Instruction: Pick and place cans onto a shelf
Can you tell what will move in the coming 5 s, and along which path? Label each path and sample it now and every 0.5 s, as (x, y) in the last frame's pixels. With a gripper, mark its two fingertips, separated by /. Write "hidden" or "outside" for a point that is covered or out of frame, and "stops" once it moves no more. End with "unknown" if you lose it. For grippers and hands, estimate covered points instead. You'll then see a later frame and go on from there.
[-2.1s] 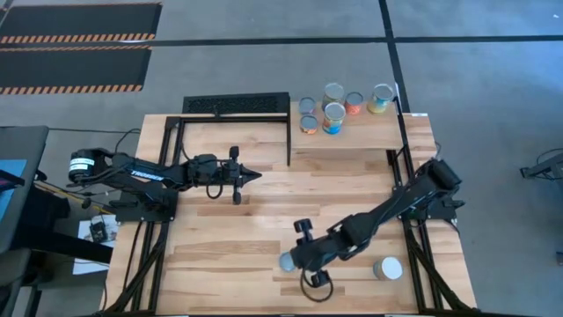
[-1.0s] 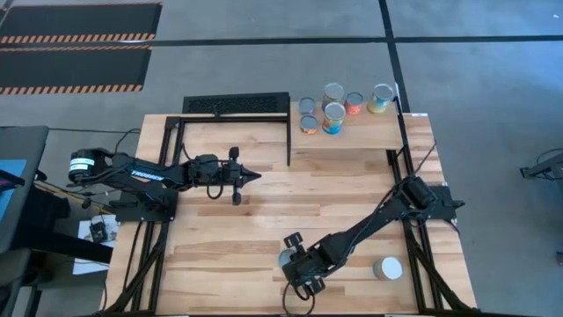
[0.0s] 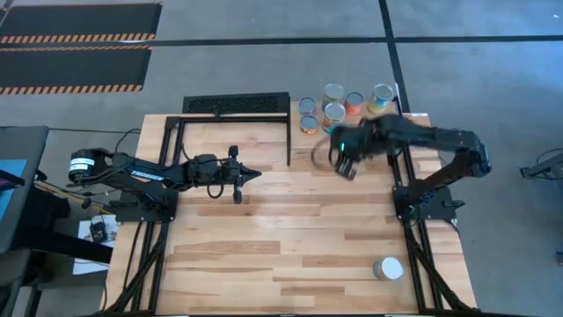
robot's right gripper: (346, 153)/(347, 153) (356, 124)/(356, 123) (353, 119)/(354, 119) (352, 122)/(352, 121) (348, 123)/(349, 123) (346, 123)/(349, 121) (348, 123)/(350, 121) (349, 122)/(350, 121) (321, 173)/(321, 172) (336, 219)/(336, 219) (362, 255)/(362, 255)

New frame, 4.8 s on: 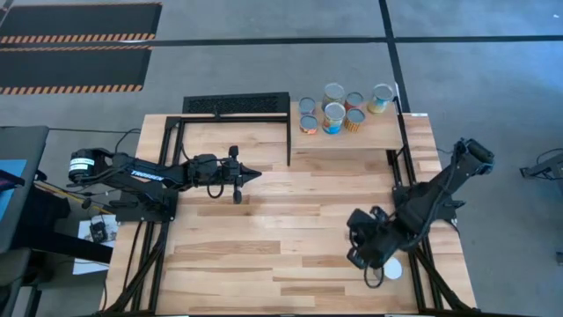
large can with blue and yellow label: (388, 269) hidden hidden (391, 262) hidden (346, 154) (367, 125) (379, 111) stops
robot's right gripper: (350, 239)/(350, 239) (375, 277)/(378, 273) (386, 279)/(394, 271) (385, 273)/(387, 270) (354, 234)/(355, 233) (355, 159)/(355, 159) (378, 125)/(378, 124) (387, 117)/(387, 116) stops

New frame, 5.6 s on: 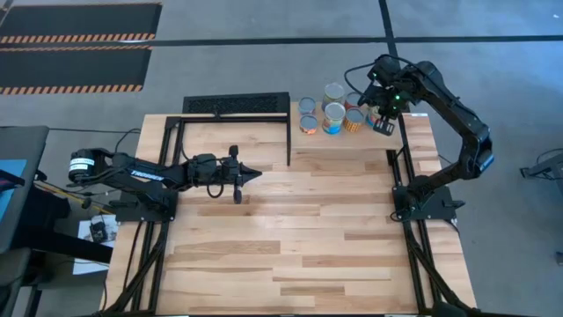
robot's left gripper: (262, 173)/(262, 173) (262, 173)/(262, 173) (262, 173)/(262, 173) (262, 173)/(262, 173) (262, 173)/(262, 173) (262, 171)/(262, 171) (262, 169)/(262, 169) (260, 161)/(260, 161) (256, 163)/(256, 163) (231, 166)/(231, 166) (218, 165)/(218, 165)
robot's right gripper: (384, 116)/(384, 115) (384, 116)/(384, 116) (386, 121)/(386, 120) (384, 119)/(386, 116) (375, 115)/(375, 114) (346, 135)/(346, 135) (341, 155)/(341, 155) (350, 155)/(350, 155) (356, 161)/(356, 161) stops

